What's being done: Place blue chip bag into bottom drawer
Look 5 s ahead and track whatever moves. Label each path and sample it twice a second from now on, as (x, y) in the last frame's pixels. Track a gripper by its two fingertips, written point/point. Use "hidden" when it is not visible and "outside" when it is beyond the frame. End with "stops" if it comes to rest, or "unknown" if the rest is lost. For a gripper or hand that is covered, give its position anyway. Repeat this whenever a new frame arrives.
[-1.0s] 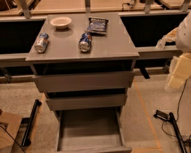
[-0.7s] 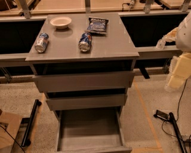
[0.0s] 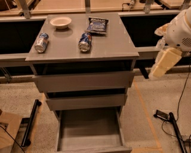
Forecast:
robot gripper: (152, 77)/(155, 32) (147, 72)/(152, 28) (139, 68)/(146, 23) (126, 49)/(136, 12) (113, 36)/(126, 7) (112, 36)/(126, 9) (108, 36)/(124, 10) (103, 35)/(122, 13) (100, 35)/(122, 17) (94, 33)/(114, 20) (91, 30)/(105, 22)

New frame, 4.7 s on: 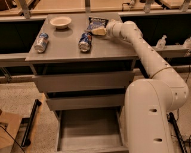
blue chip bag: (97, 26) (96, 24) (96, 21) (99, 11) (115, 0) hidden hidden (124, 1) (121, 2) (117, 4) (115, 9)
robot gripper: (92, 31)/(111, 20) (91, 29)/(102, 22) (93, 22)/(99, 18) (99, 10)/(102, 8) outside outside outside outside outside outside (115, 6)/(118, 4)

